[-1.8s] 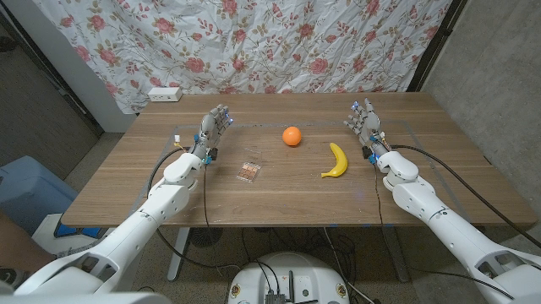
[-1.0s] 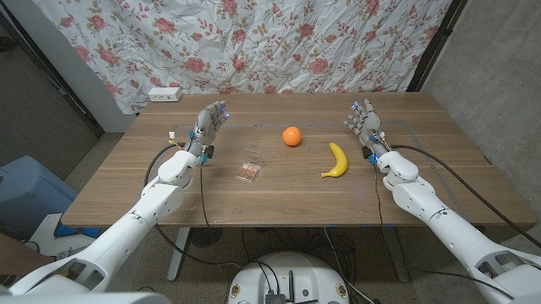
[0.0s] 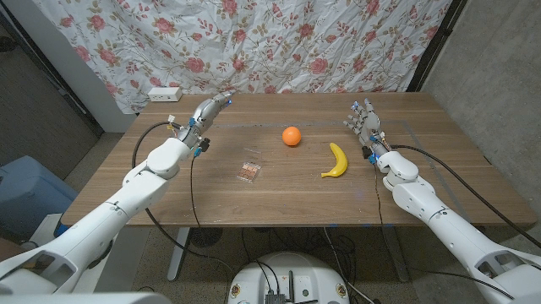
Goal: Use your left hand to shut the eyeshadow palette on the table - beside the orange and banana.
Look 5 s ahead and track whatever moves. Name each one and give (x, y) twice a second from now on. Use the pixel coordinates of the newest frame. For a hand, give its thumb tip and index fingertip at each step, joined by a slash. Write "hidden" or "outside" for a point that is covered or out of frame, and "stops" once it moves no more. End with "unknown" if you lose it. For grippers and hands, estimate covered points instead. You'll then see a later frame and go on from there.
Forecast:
left robot hand: (229, 96)/(235, 91) (238, 101)/(242, 95) (248, 108)/(251, 101) (254, 114)/(257, 109) (258, 117)/(261, 114) (262, 121)/(265, 120) (264, 122)/(268, 126) (265, 123)/(268, 127) (264, 126)/(263, 131) (264, 129)/(258, 136) (265, 134)/(258, 142)

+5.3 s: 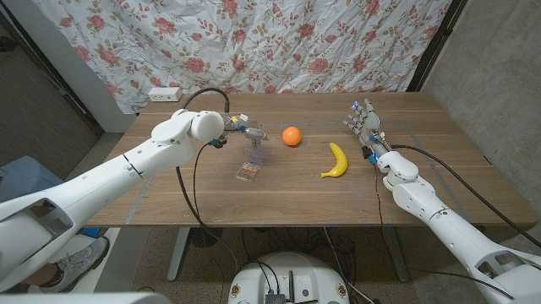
left robot hand: (266, 138)/(258, 145) (268, 141)/(259, 149) (268, 144)/(259, 150) (269, 144)/(259, 150) (270, 141)/(259, 149) (268, 140)/(257, 149) (267, 141)/(255, 150) (266, 141)/(253, 151) (265, 141)/(253, 152) (264, 144)/(251, 155) (262, 146)/(249, 156)

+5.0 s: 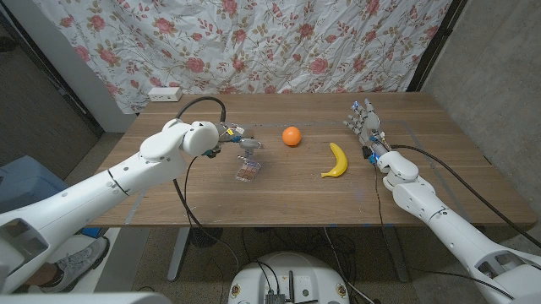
left robot hand: (262, 146)/(249, 156) (260, 147)/(248, 159) (257, 149)/(247, 160) (254, 150)/(245, 160) (249, 151)/(243, 159) (245, 152)/(242, 158) (241, 156)/(241, 158) (237, 158)/(240, 157) (235, 160)/(240, 156) (231, 164)/(237, 156) (226, 167)/(233, 155)

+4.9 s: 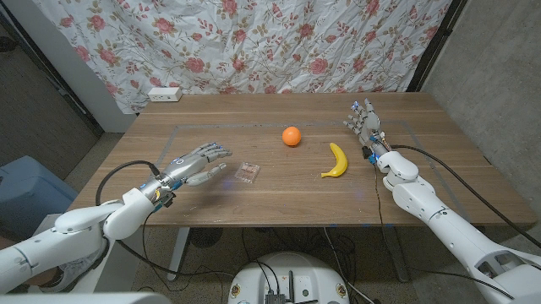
left robot hand: (226, 165)/(232, 154) (227, 172)/(234, 159) (229, 179)/(236, 164) (232, 184)/(238, 168) (234, 189)/(239, 173) (235, 190)/(240, 174) (236, 191)/(242, 176) (236, 192)/(243, 177) (236, 192)/(243, 177) (236, 190)/(243, 176) (236, 187)/(241, 174)

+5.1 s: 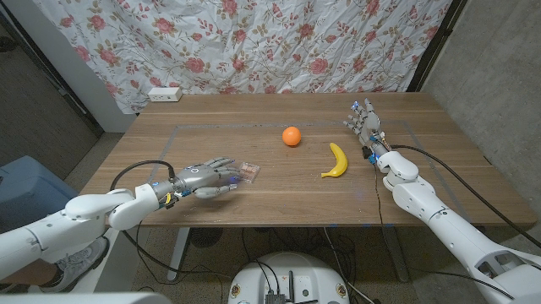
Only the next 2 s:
left robot hand: (236, 187)/(241, 173) (234, 173)/(239, 162) (232, 160)/(238, 151) (230, 147)/(236, 139) (227, 135)/(232, 130)

